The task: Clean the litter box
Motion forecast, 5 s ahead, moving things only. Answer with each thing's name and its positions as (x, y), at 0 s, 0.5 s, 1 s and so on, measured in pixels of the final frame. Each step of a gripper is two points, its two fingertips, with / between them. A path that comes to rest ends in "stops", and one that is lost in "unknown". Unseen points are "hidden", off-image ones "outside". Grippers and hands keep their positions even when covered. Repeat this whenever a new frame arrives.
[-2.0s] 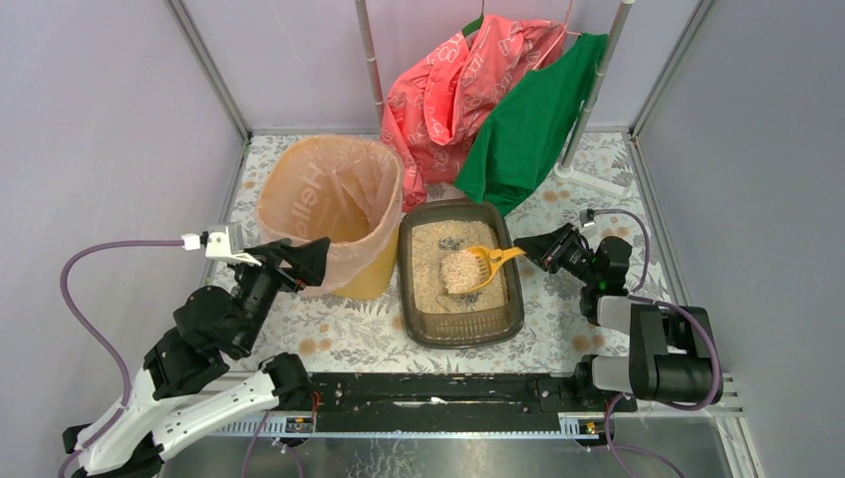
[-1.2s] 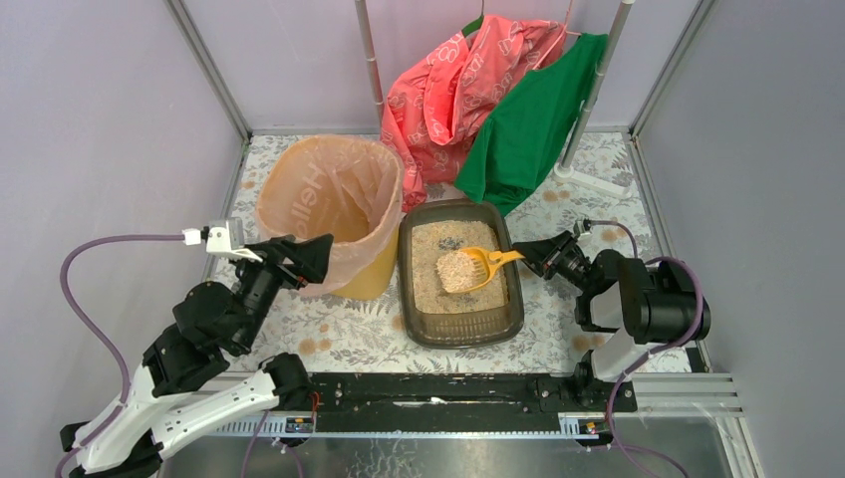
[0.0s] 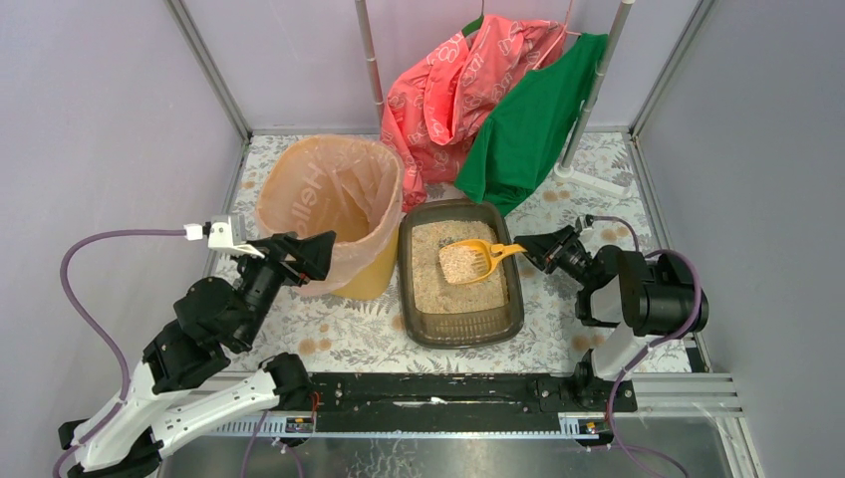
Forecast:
yellow slotted litter scoop: (479, 259) (481, 244) (474, 243) (471, 244) (471, 244) (469, 245) (473, 247) (480, 243) (482, 242) (478, 230) (456, 177)
robot's left gripper: (299, 232)/(336, 231) (297, 232)/(334, 231) (290, 233)/(326, 231) (286, 233)/(321, 231) (286, 234)/(322, 231) (288, 235)/(324, 233) (286, 236)/(321, 234) (285, 237)/(320, 235) (287, 238)/(324, 236) (279, 242)/(313, 239) (264, 248)/(297, 245)
robot's right gripper: (515, 238)/(514, 241) (520, 224)/(519, 228) (510, 218)/(509, 221) (511, 217)/(510, 221) (509, 219)/(508, 222) (503, 222)/(502, 225) (510, 224)/(509, 227) (515, 227)/(515, 230) (514, 223)/(516, 225) (515, 203)/(517, 205) (495, 146)/(497, 147)

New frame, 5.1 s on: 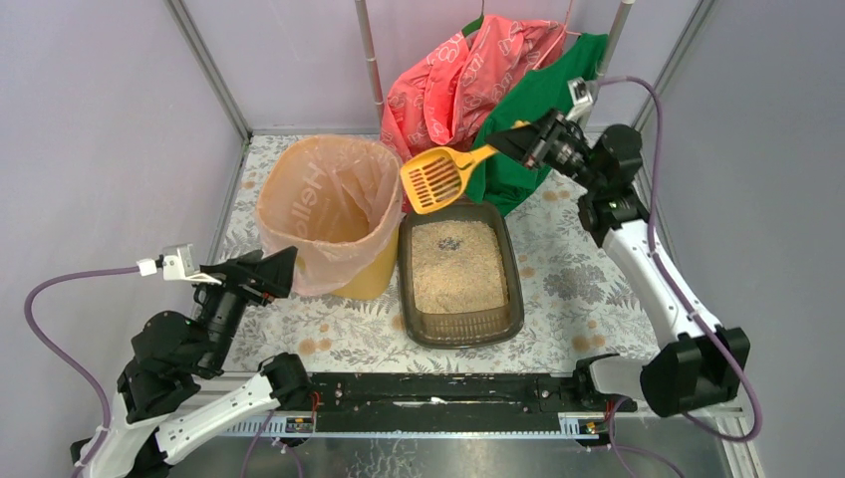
yellow slotted litter scoop: (448, 172) (367, 172) (349, 194) (421, 129) (467, 196) (473, 244) (463, 236) (440, 229) (443, 236) (445, 244) (459, 249)
robot's left gripper: (263, 249)/(296, 246) (245, 262)/(275, 258) (244, 264)/(274, 260) (246, 264)/(276, 260) (272, 256)/(309, 253) (284, 246)/(321, 243) (285, 244)/(322, 241) (285, 244)/(321, 241) (282, 244)/(319, 241) (290, 243)/(327, 242) (292, 243)/(329, 242)
robot's right gripper: (485, 137)/(486, 138) (381, 122)/(386, 120) (342, 158)/(347, 154) (461, 97)/(461, 99) (508, 174)/(510, 174) (495, 218)/(499, 218) (469, 205)/(474, 204) (448, 201)/(454, 202) (454, 213)/(459, 214) (469, 230)/(472, 232) (485, 235)/(488, 238)

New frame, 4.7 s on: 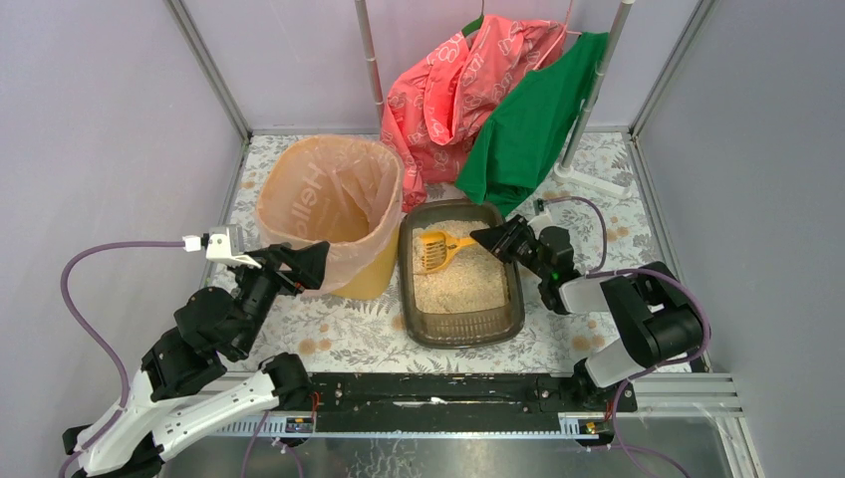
yellow slotted litter scoop: (446, 248) (470, 250) (473, 255) (475, 251) (474, 248) (474, 244) (474, 227) (474, 207) (458, 178) (393, 159) (347, 171)
small beige litter clump: hidden hidden hidden hidden hidden (457, 247) (456, 235) (456, 220) (442, 195) (376, 185) (317, 221)
robot's left gripper: (292, 243)/(329, 242) (291, 243)/(328, 242) (292, 244)/(329, 243) (292, 244)/(328, 243) (297, 243)/(333, 242) (299, 241)/(334, 240) (296, 242)/(330, 242) (294, 244)/(328, 243) (286, 247)/(318, 246) (266, 256)/(299, 253) (249, 262)/(281, 256)
robot's right gripper: (473, 233)/(475, 235) (501, 234)/(503, 237) (507, 240)/(508, 243) (518, 230)/(518, 232) (517, 226)/(517, 228) (514, 229)/(514, 231) (514, 228)/(514, 231) (511, 226)/(511, 229) (509, 155)/(509, 156) (426, 125)/(428, 126) (336, 160)/(341, 156)

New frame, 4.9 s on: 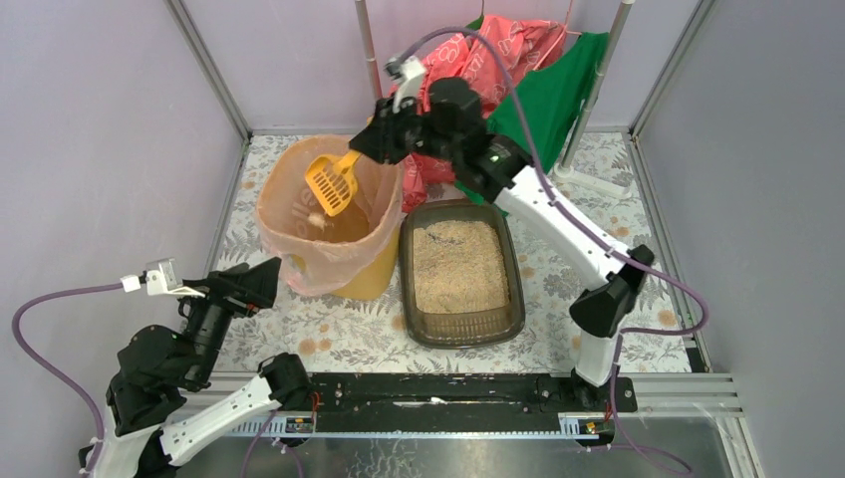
yellow slotted litter scoop: (337, 178) (387, 142) (463, 106) (488, 215) (487, 271) (491, 280) (461, 280) (442, 282) (457, 278) (466, 270) (469, 262)
robot's left gripper: (248, 262)/(279, 256) (251, 261)/(283, 256) (254, 261)/(287, 256) (277, 250)/(313, 248) (285, 247)/(320, 245) (284, 247)/(319, 246) (290, 246)/(327, 245) (293, 246)/(330, 245) (293, 246)/(330, 245) (297, 245)/(334, 244) (300, 244)/(337, 244)
robot's right gripper: (350, 143)/(355, 140) (364, 158)/(369, 155) (509, 84)/(510, 85) (525, 194)/(528, 196) (502, 238)/(508, 238) (497, 251)/(503, 251) (471, 256)/(475, 256) (456, 261)/(460, 262) (482, 253)/(485, 255) (481, 241)/(486, 240) (475, 232)/(481, 231)

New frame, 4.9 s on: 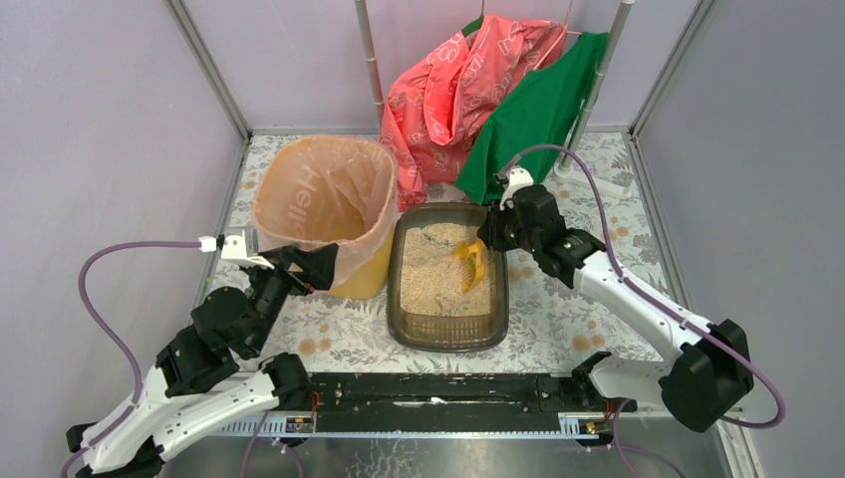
yellow slotted litter scoop: (471, 261) (455, 265) (442, 269) (438, 277) (436, 283) (444, 277) (450, 271) (455, 267) (460, 263) (461, 263) (467, 251)
robot's left gripper: (301, 244)/(338, 244) (294, 245)/(330, 244) (289, 247)/(324, 246) (286, 251)/(321, 249) (288, 252)/(322, 250) (288, 252)/(322, 250) (288, 252)/(323, 250) (294, 250)/(330, 249) stops
robot's right gripper: (478, 233)/(484, 232) (469, 215)/(475, 214) (446, 239)/(452, 238) (453, 256)/(457, 257) (459, 267)/(462, 269) (472, 257)/(474, 259) (495, 246)/(496, 249) (506, 245)/(505, 248) stops

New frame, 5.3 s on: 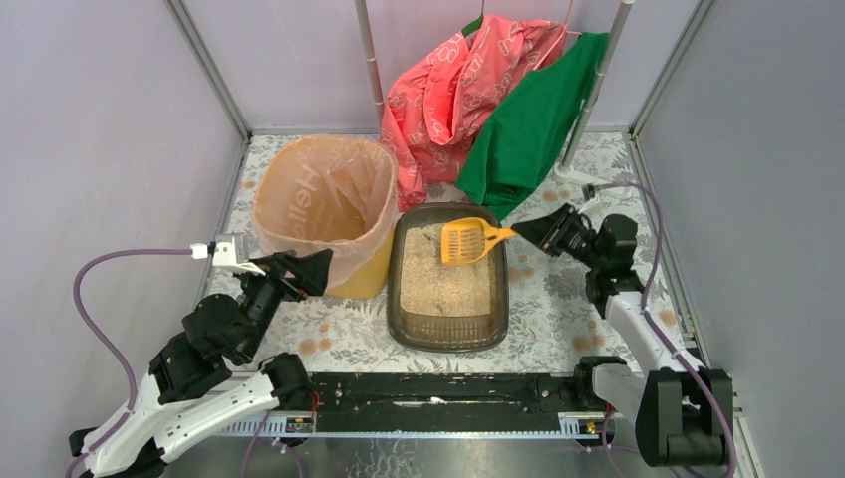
yellow slotted litter scoop: (474, 239) (476, 225) (462, 174) (386, 158) (335, 183) (381, 170) (453, 172) (459, 242) (447, 269) stops
robot's left gripper: (297, 250)/(332, 249) (295, 251)/(331, 250) (286, 253)/(319, 251) (274, 259)/(307, 257) (258, 264)/(290, 261) (258, 265)/(290, 262) (272, 262)/(306, 260) (292, 257)/(325, 258) (297, 255)/(330, 258) (312, 255)/(345, 260) (356, 256)/(386, 264)
robot's right gripper: (512, 226)/(514, 228) (513, 223)/(516, 225) (501, 156)/(504, 157) (409, 120)/(413, 120) (328, 180)/(334, 175) (409, 122)/(413, 121) (513, 169)/(514, 169) (485, 228)/(488, 229) (471, 246)/(475, 246) (479, 226)/(509, 228) (513, 217)/(548, 220)

